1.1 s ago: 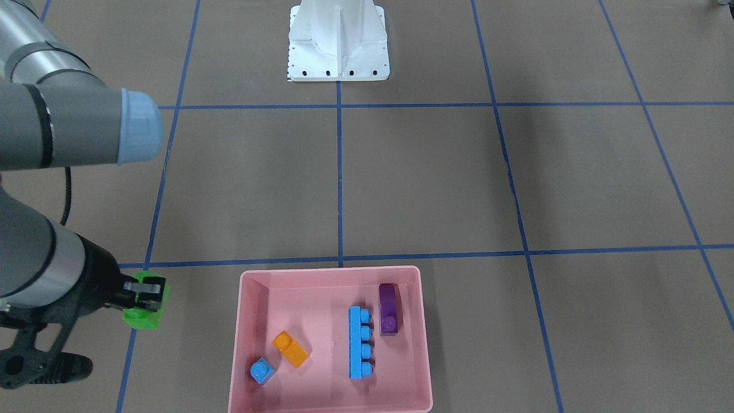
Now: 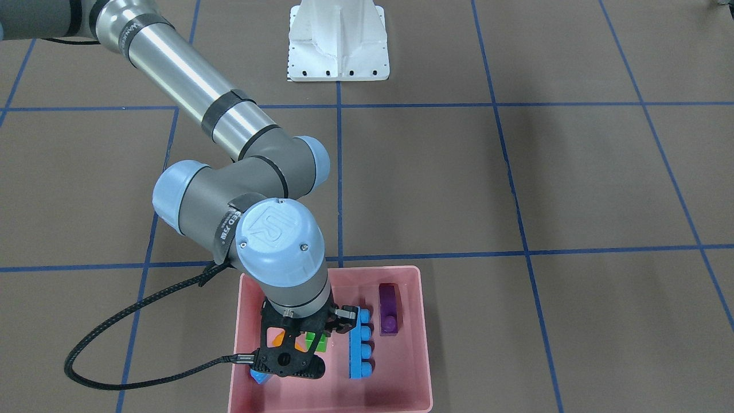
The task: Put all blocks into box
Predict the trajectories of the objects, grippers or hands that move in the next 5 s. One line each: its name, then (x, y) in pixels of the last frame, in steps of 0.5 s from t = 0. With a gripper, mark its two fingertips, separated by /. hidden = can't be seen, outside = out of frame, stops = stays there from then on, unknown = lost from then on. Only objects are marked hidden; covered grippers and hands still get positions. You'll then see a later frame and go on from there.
green block: (318, 336) (331, 333) (337, 332) stops
robot's right gripper: (329, 332)/(306, 329) (355, 324)/(304, 318) (331, 335)/(275, 329) (212, 341)/(148, 341) (20, 329)/outside outside outside outside stops

